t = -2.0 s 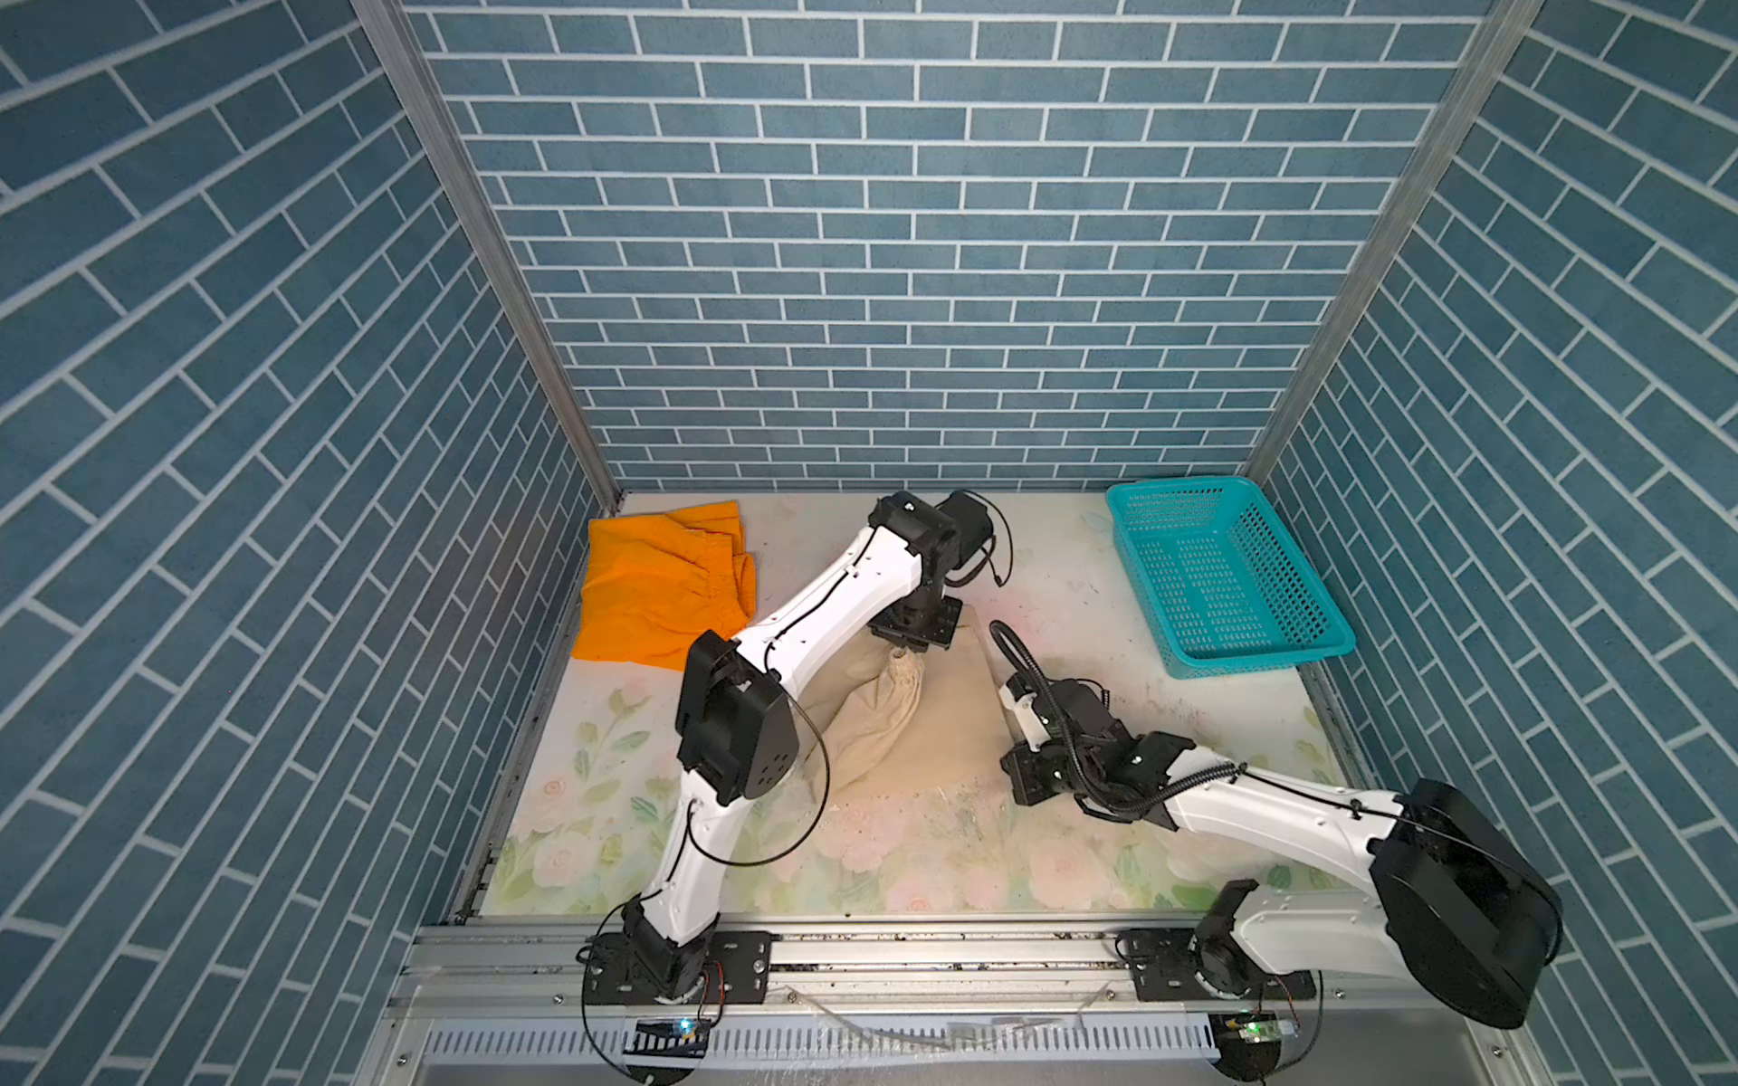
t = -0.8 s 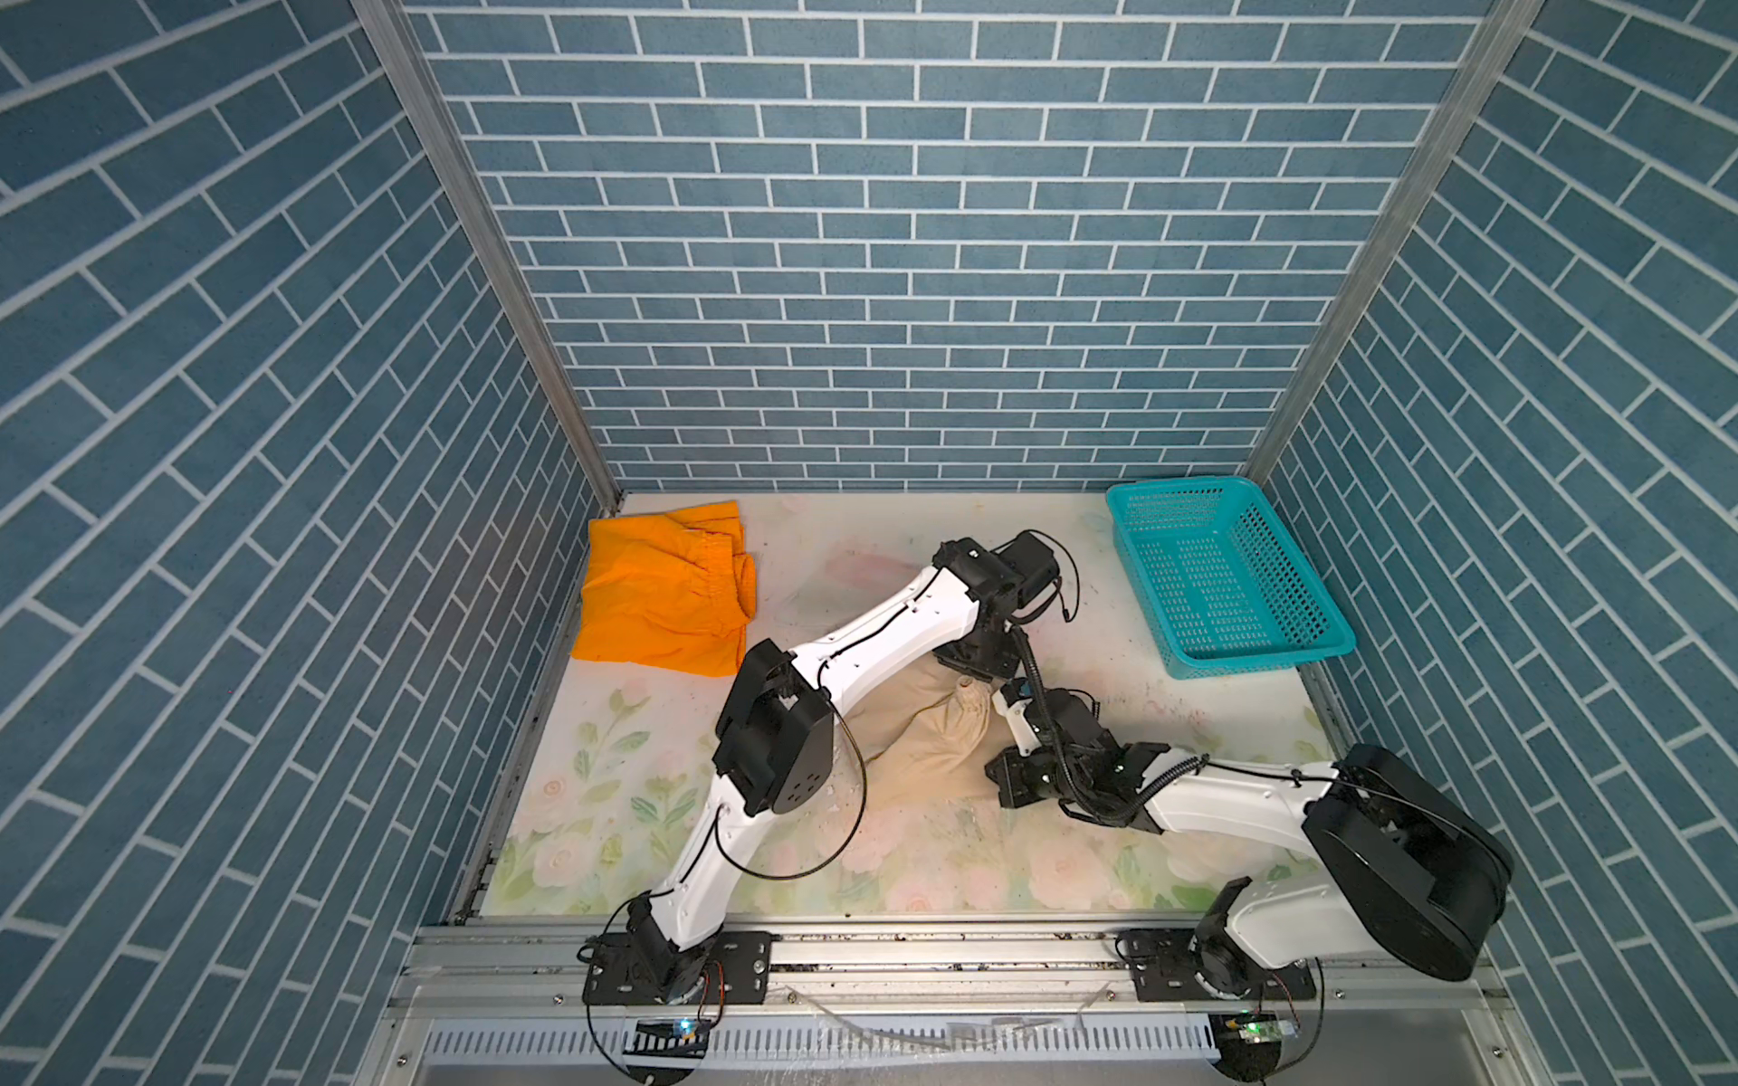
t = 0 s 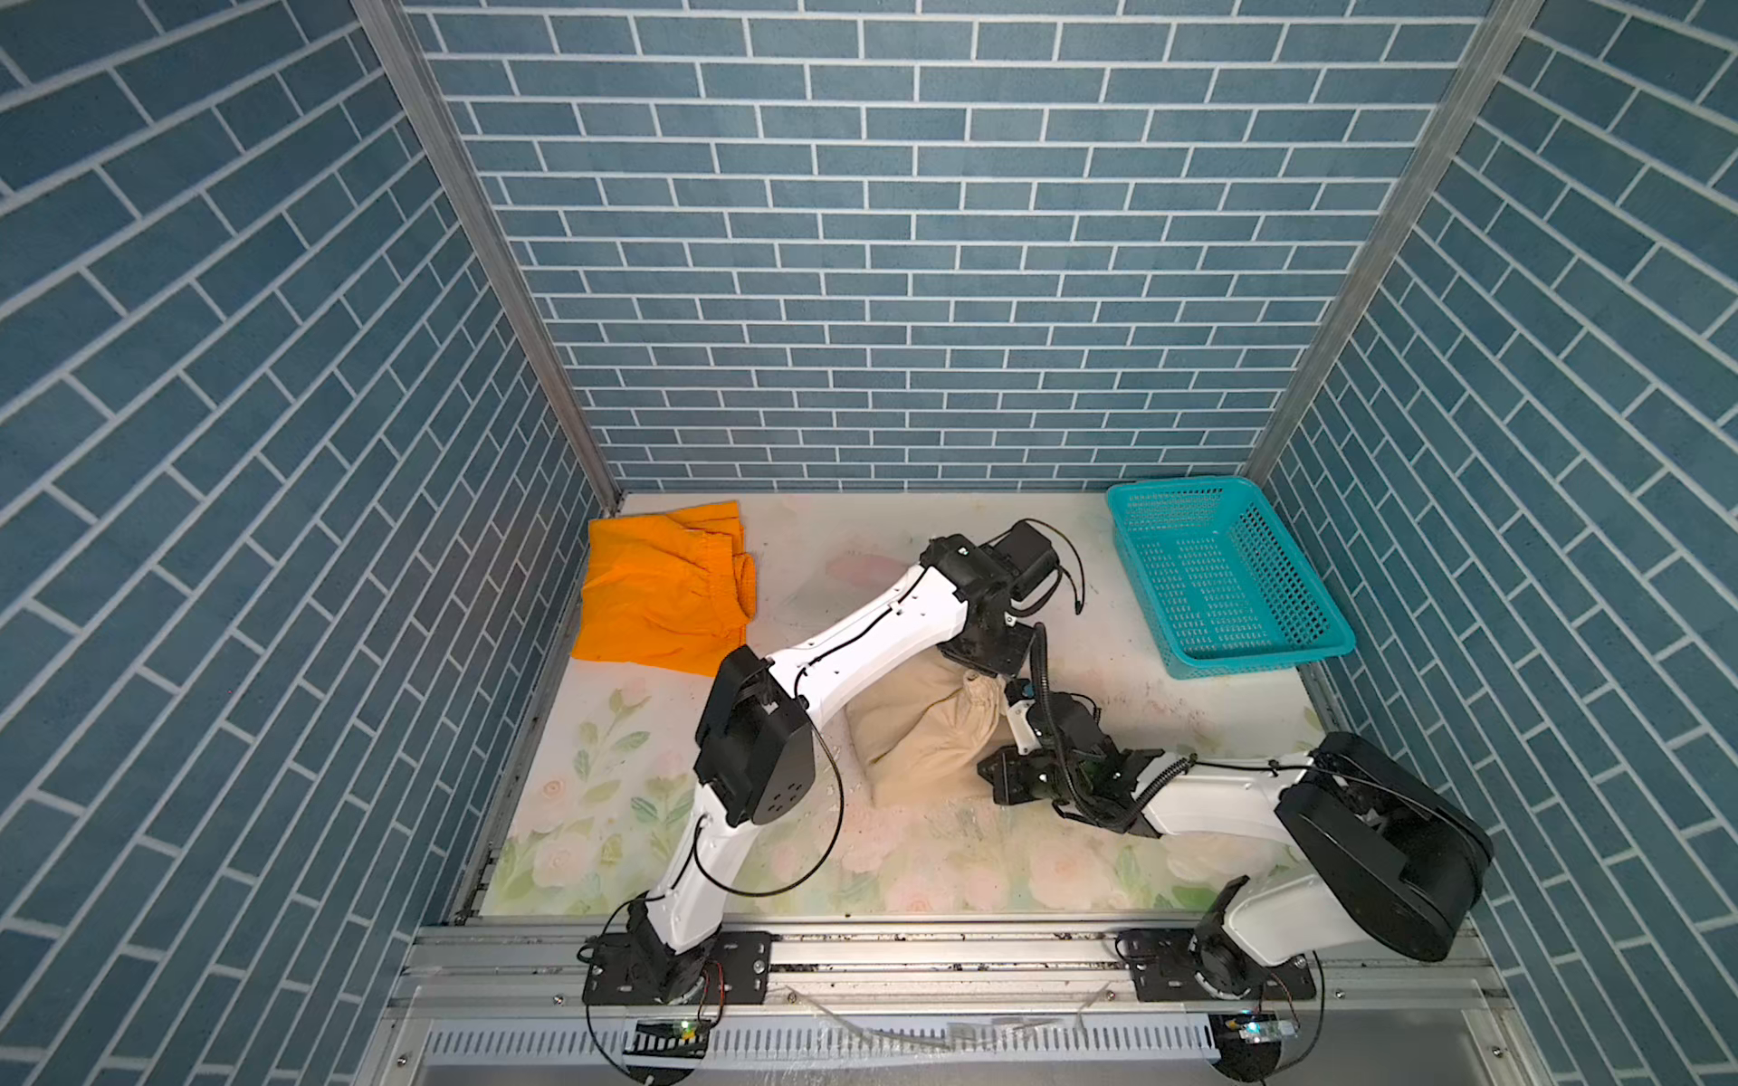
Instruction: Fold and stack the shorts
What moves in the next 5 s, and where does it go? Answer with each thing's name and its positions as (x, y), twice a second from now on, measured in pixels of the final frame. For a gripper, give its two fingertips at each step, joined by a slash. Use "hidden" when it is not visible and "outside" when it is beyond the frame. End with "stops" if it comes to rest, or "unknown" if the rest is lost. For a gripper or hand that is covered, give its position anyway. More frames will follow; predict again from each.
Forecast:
orange shorts: (665, 586) (665, 586) (665, 586) (665, 586) (665, 586) (665, 586) (665, 586) (665, 586) (678, 607) (715, 655) (728, 679)
robot's left gripper: (991, 665)/(996, 667) (991, 671)/(1010, 680) (963, 610)/(1032, 631) (844, 678)/(890, 679) (831, 696)/(899, 696) (726, 643)/(798, 630) (658, 575)/(727, 571) (690, 594)/(751, 590) (705, 626)/(761, 609) (760, 685)/(816, 664) (760, 710)/(821, 687)
robot's right gripper: (979, 771)/(979, 771) (1029, 761)/(1036, 761) (1061, 767)/(1075, 767) (994, 696)/(1000, 696) (1020, 753)/(1026, 752) (1025, 686)/(1051, 682) (1044, 717)/(1077, 713) (1040, 734)/(1071, 732) (1035, 733)/(1065, 732) (1040, 721)/(1077, 722) (1023, 697)/(1067, 696)

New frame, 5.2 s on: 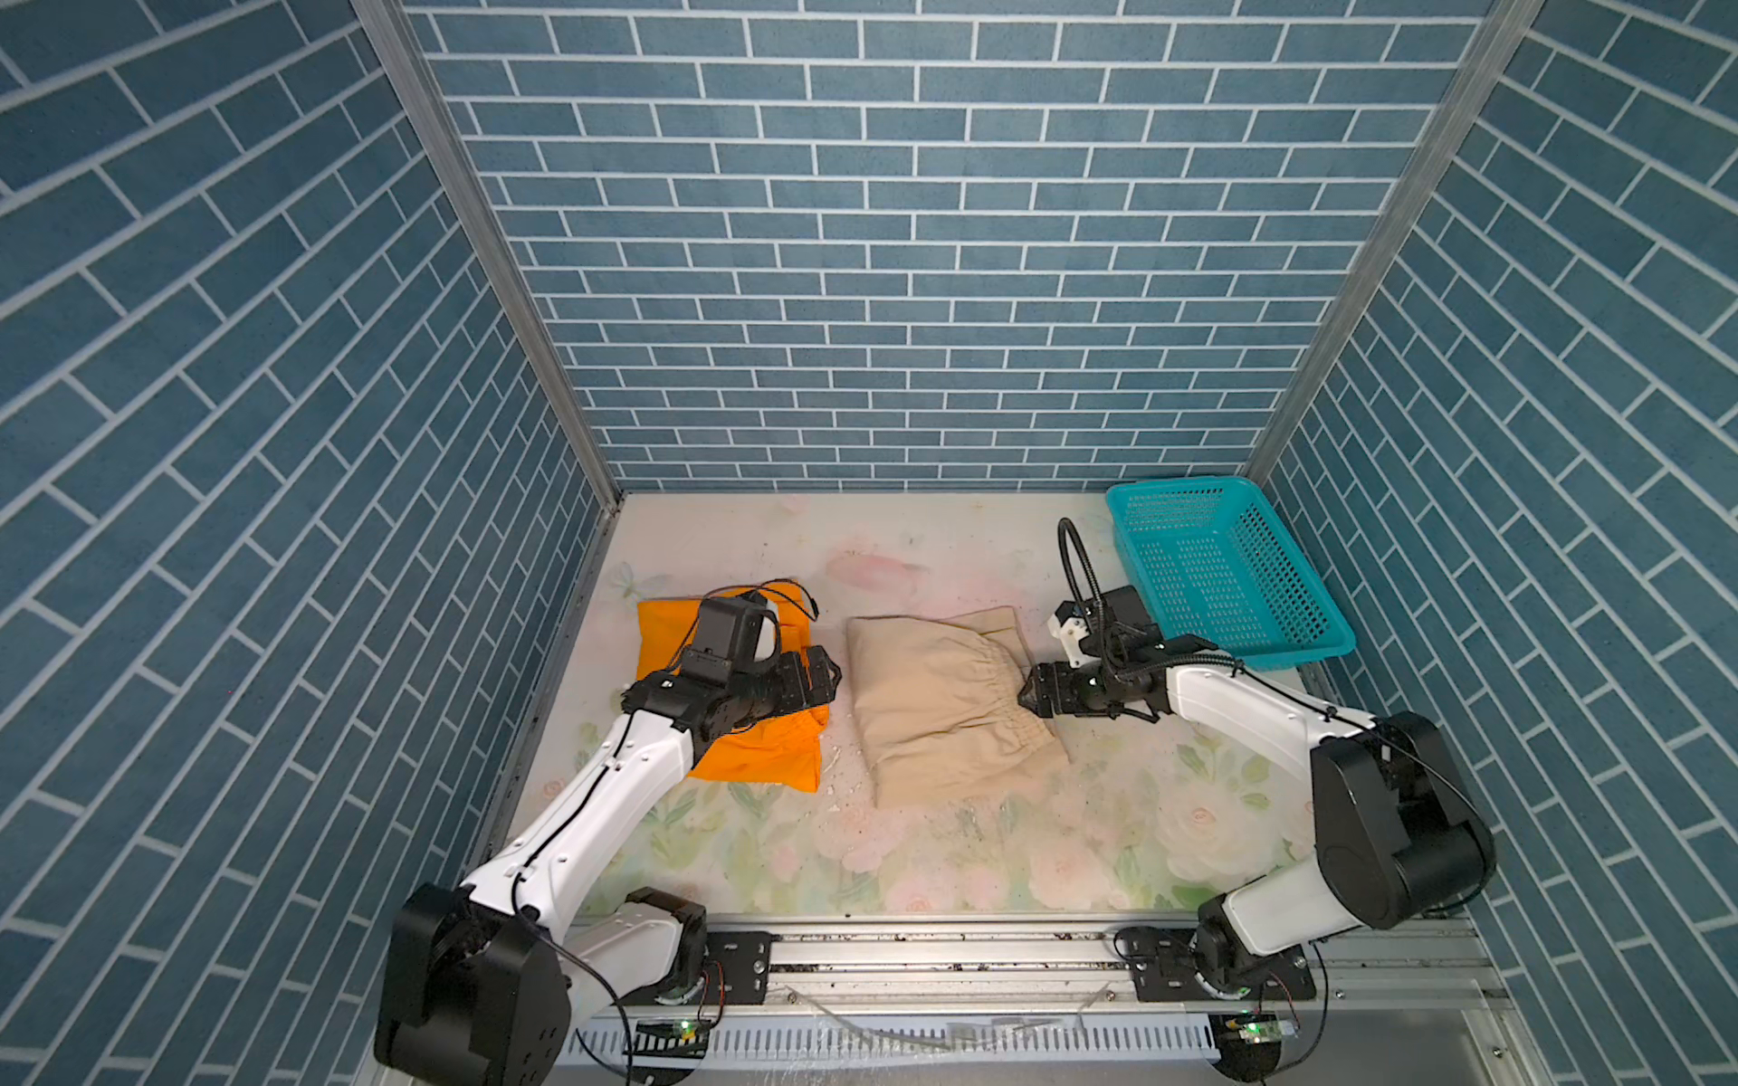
beige shorts: (951, 706) (951, 706) (951, 706) (941, 717) (900, 712) (831, 694) (763, 678) (731, 699) stops
robot's left gripper: (778, 692)/(839, 674) (834, 723)/(896, 716) (855, 718)/(905, 711) (883, 720)/(890, 719) (862, 711)/(866, 711) (790, 656)/(794, 656) (687, 661)/(690, 661) (632, 685)/(690, 683) (644, 679)/(720, 660) (731, 785)/(750, 772) (749, 816)/(751, 815)
robot's right gripper: (1021, 700)/(1064, 700) (1019, 696)/(1061, 699) (1006, 696)/(1032, 702) (1008, 721)/(1012, 723) (965, 731)/(970, 733) (891, 692)/(896, 693) (816, 674)/(821, 675) (783, 711)/(798, 710) (814, 671)/(844, 667) (922, 700)/(955, 697) (960, 704)/(993, 703)

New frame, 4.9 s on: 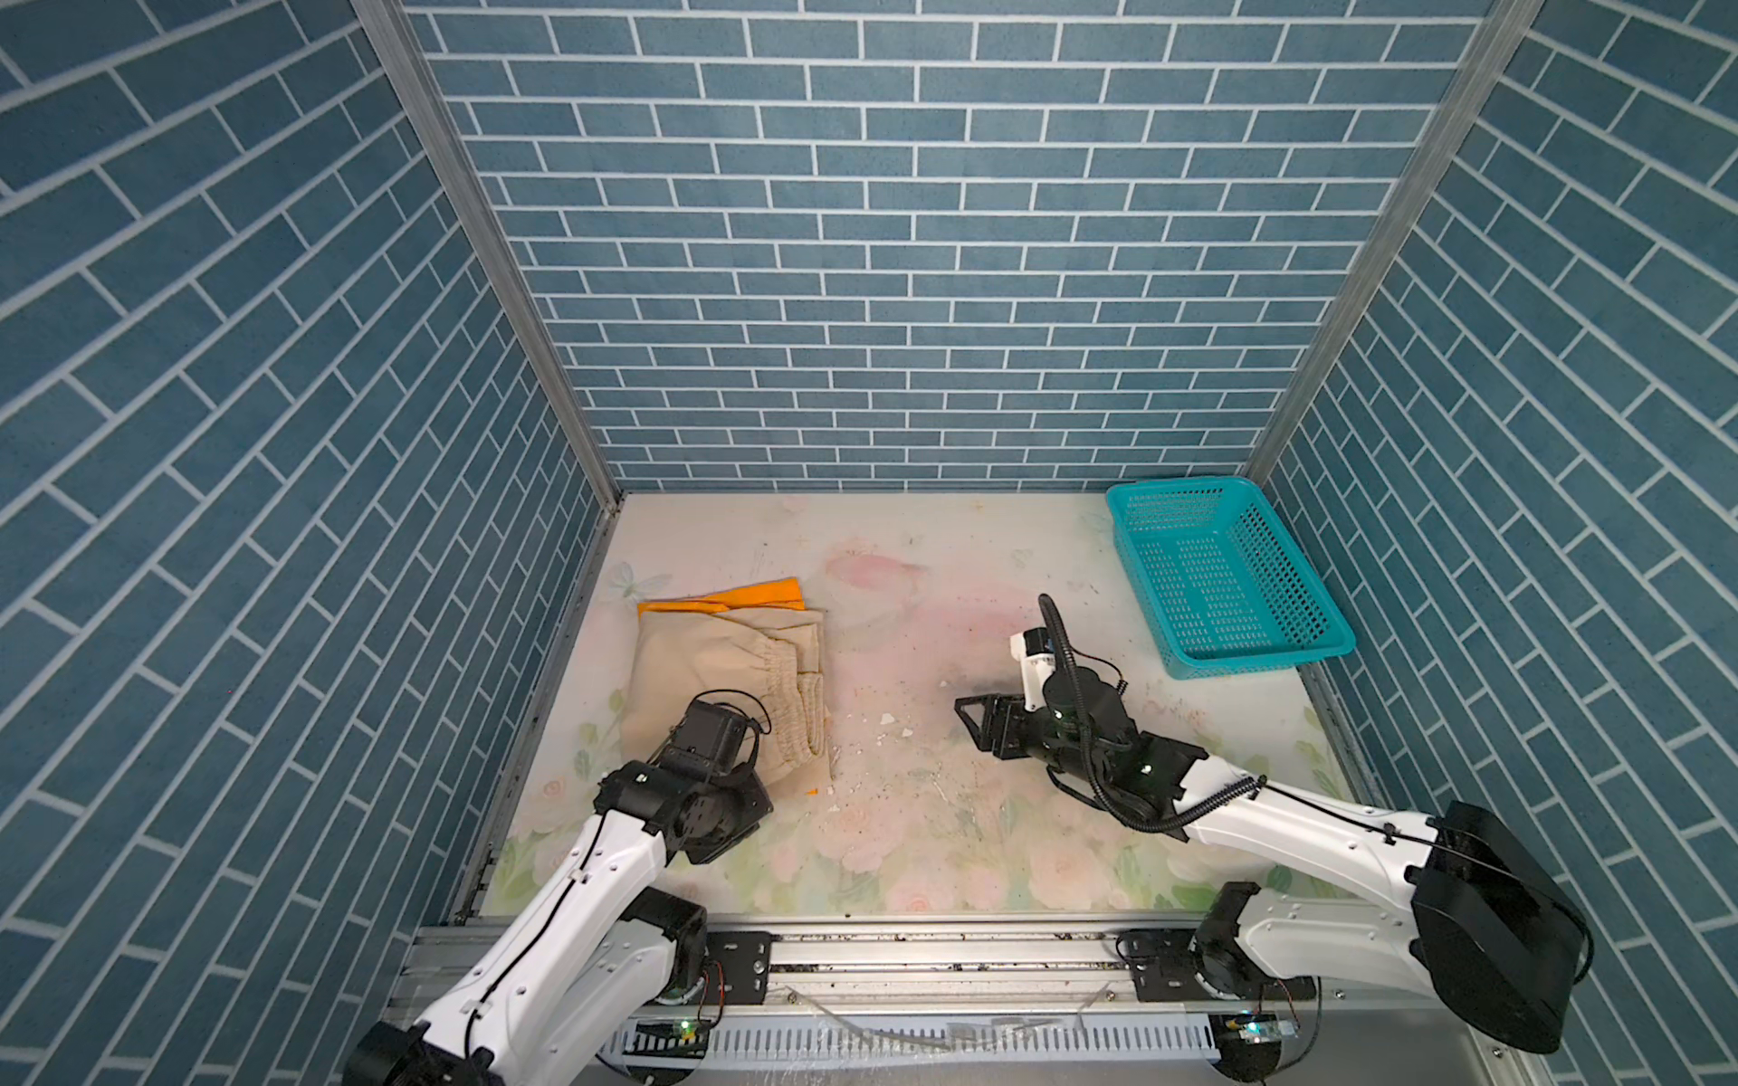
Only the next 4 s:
beige shorts: (728, 706) (728, 677) (728, 627) (725, 578) stops
orange shorts: (728, 684) (727, 662) (725, 619) (725, 578) stops
robot's left gripper: (752, 819)/(753, 817) (751, 789)/(753, 788) (742, 693)/(744, 693) (717, 643)/(718, 642) (725, 623)/(727, 622) (651, 650)/(721, 631) (659, 671)/(727, 661) (672, 642)/(739, 639) (681, 638)/(746, 639)
robot's right gripper: (957, 705)/(990, 704) (968, 707)/(1001, 706) (978, 706)/(1013, 708) (998, 664)/(1034, 669) (1051, 653)/(1092, 660) (1138, 666)/(1203, 678) (1169, 664)/(1236, 677) (1150, 646)/(1210, 652) (1148, 639)/(1211, 645)

